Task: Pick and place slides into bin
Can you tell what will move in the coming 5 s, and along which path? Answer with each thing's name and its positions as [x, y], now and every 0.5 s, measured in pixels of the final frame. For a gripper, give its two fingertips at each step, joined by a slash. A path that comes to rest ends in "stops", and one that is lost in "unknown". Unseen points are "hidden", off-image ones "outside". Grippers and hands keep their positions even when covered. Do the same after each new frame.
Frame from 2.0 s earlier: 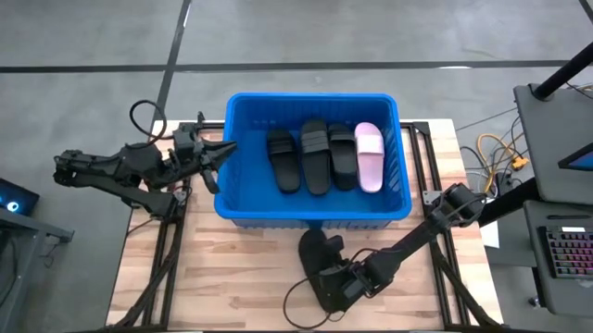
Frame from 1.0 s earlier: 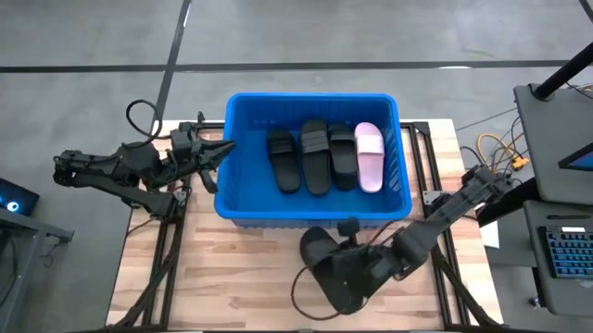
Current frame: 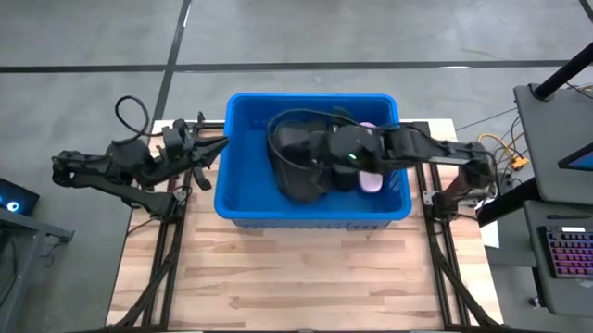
black slide sandal: [296, 162] [287, 156] [282, 154] stops
robot's left gripper: [228, 138]/[229, 139] [220, 134]/[221, 135] [211, 129]/[212, 130] stops
robot's right gripper: [307, 143]/[307, 143] [287, 131]/[287, 131] [279, 129]/[279, 129] [282, 134]/[282, 134] [284, 139]/[284, 139] [286, 142]/[285, 136] [291, 143]/[290, 131] [294, 144]/[293, 128] [296, 145]/[295, 128] [299, 145]/[298, 127] [301, 143]/[300, 126]

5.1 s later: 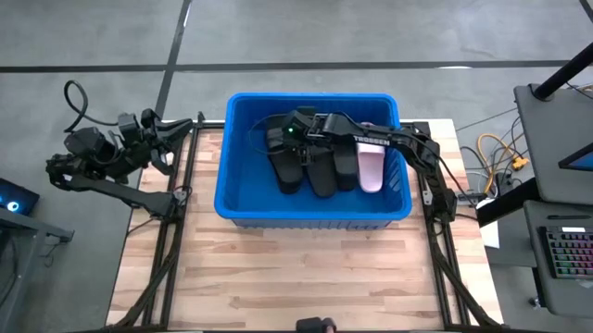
robot's left gripper: [207, 127]/[208, 128] [207, 126]/[207, 127] [205, 126]/[206, 127] [205, 132]/[206, 133] [213, 145]/[214, 146] [226, 154]/[227, 155] [230, 154]/[230, 155] [235, 155]/[235, 157] [241, 159]/[242, 161] [241, 157]/[242, 158] [231, 154]/[232, 156]
robot's right gripper: [301, 144]/[301, 126] [296, 141]/[297, 123] [279, 123]/[285, 105] [304, 87]/[303, 66] [362, 99]/[364, 80] [377, 129]/[381, 116] [374, 150]/[377, 138] [378, 154]/[378, 150] [391, 162]/[391, 162] [389, 173]/[389, 173] [384, 175]/[384, 175]

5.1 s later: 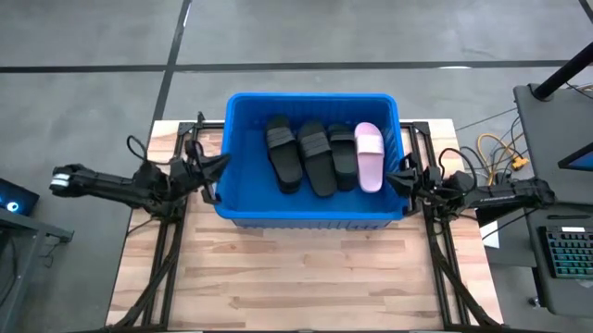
robot's left gripper: [229, 155]/[230, 156] [222, 159]/[222, 159] [228, 172]/[228, 172] stops
robot's right gripper: [384, 174]/[384, 174] [384, 173]/[384, 173] [379, 178]/[379, 178] [384, 170]/[384, 170] [400, 169]/[400, 169] [386, 181]/[386, 181] [384, 185]/[384, 185] [384, 184]/[384, 184] [388, 181]/[388, 181] stops

